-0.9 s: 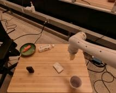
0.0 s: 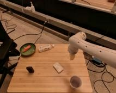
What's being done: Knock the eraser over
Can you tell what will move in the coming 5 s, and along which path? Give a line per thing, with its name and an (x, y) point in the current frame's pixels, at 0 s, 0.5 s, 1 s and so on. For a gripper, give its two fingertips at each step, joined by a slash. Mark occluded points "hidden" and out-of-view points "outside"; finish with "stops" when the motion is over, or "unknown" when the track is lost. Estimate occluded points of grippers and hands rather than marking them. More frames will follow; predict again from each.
black eraser: (30, 70) (30, 70) (30, 70) (30, 70) (30, 70) (30, 70) (30, 70) (30, 70) (30, 70) (29, 68) (28, 66)
robot's right gripper: (71, 60)/(69, 51) (71, 60)/(69, 51) (70, 57)/(70, 54) (67, 57)/(66, 56) (55, 63)/(55, 63) (55, 64)/(54, 63) (51, 66)/(50, 65) (43, 73)/(43, 73) (36, 76)/(35, 75) (31, 73)/(30, 72) (28, 67)/(27, 67)

